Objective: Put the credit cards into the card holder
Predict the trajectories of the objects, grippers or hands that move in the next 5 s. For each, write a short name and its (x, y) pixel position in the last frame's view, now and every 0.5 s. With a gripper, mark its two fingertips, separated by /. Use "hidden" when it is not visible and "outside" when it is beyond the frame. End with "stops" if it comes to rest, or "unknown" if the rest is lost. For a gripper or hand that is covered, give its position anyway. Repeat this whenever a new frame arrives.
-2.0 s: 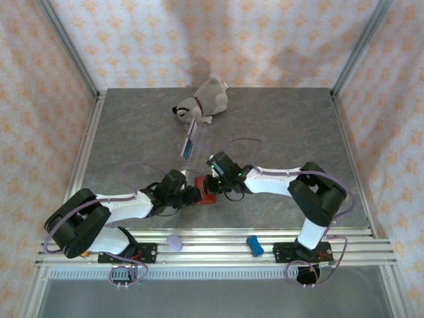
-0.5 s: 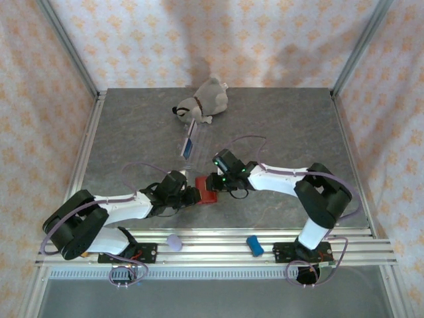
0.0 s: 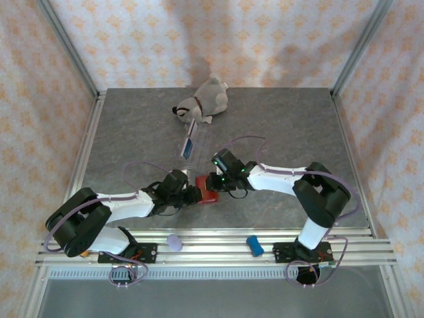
robot's left gripper: (197, 196)/(201, 195) (197, 196)/(201, 195) (198, 196)/(201, 195) (199, 196)/(201, 195) (192, 188)/(194, 187) (192, 190)/(195, 190) (193, 190)/(195, 190) (193, 190)/(195, 190) (193, 190)/(195, 190) (193, 190)/(196, 189) (199, 182)/(203, 181)
robot's right gripper: (208, 186)/(212, 186) (207, 185)/(211, 185) (207, 184)/(209, 184) (207, 183)/(207, 183) (205, 183)/(206, 183) (205, 183)/(205, 183) (204, 183)/(205, 183) (203, 181)/(203, 181) (203, 181)/(203, 182) (201, 183)/(205, 183) (214, 176)/(219, 177)

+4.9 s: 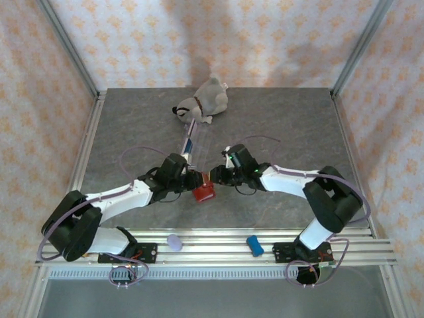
robot's right gripper: (210, 178)/(216, 178) (219, 181)/(226, 182) (213, 186)/(218, 187) (212, 188)/(216, 190) (212, 188)/(216, 190) (213, 189)/(216, 190) (213, 189)/(216, 190) (213, 189)/(216, 190) (213, 189)/(216, 190) (213, 189)/(216, 190) (209, 176)/(211, 177)

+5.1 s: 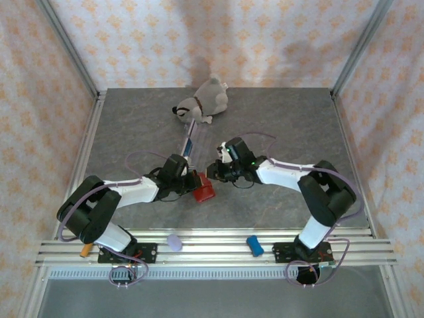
robot's left gripper: (201, 183)/(201, 183) (202, 184)/(202, 183) (201, 184)/(202, 184) (199, 182)/(200, 182) (196, 187)/(196, 187) (197, 187)/(197, 187) (197, 187)/(197, 187) (194, 183)/(194, 183) (159, 157)/(172, 155) (122, 163)/(149, 161) (124, 159)/(148, 159)
robot's right gripper: (206, 175)/(208, 176) (205, 184)/(206, 184) (204, 185)/(206, 185) (204, 185)/(205, 185) (202, 185)/(205, 185) (204, 185)/(206, 185) (205, 186)/(206, 186) (202, 186)/(207, 185) (223, 155)/(242, 153) (292, 153)/(315, 162) (288, 153)/(311, 159)

